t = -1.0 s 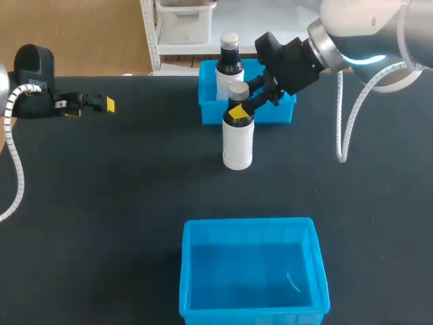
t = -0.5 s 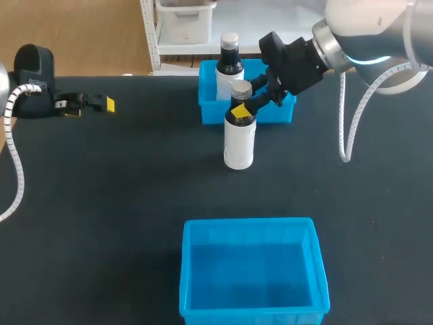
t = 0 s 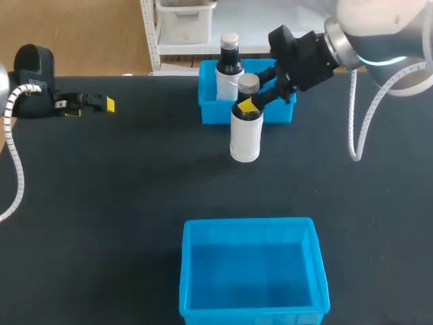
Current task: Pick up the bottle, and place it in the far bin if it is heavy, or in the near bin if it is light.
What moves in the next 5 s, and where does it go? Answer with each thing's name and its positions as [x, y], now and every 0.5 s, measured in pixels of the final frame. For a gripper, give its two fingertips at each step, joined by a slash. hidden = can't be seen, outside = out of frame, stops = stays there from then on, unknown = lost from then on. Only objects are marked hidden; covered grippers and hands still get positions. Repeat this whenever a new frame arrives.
dark bottle with white label: [246, 120] [256, 108] [263, 91] [269, 72] [276, 54] [273, 43] [269, 49] [269, 58] [269, 63] [269, 68] [269, 71]
robot's right gripper: [241, 107]/[241, 94] [250, 96]/[250, 83] [263, 80]/[264, 67] [273, 59]/[274, 47] [273, 35]/[275, 23] [266, 28]/[268, 17] [263, 35]/[265, 25] [263, 43]/[265, 33] [264, 50]/[265, 40] [263, 54]/[265, 44] [263, 59]/[264, 49]

